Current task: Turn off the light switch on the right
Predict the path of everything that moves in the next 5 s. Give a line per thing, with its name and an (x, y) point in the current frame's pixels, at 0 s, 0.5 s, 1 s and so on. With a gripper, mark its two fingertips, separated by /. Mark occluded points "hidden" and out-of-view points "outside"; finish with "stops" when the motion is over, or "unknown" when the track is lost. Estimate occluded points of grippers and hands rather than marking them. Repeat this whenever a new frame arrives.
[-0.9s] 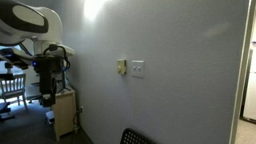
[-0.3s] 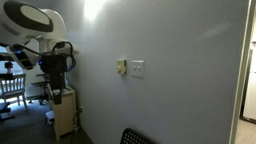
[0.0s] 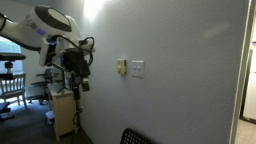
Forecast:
black two-finger gripper: (86, 90)/(77, 99) (112, 81)/(96, 93) (112, 79)/(97, 91) (122, 70)/(109, 83) (131, 64)/(118, 77) (136, 64)/(124, 75) (136, 62)/(126, 73) (134, 63)/(127, 73) (137, 65)/(130, 74) (140, 66)/(132, 76) (139, 67)/(132, 77)

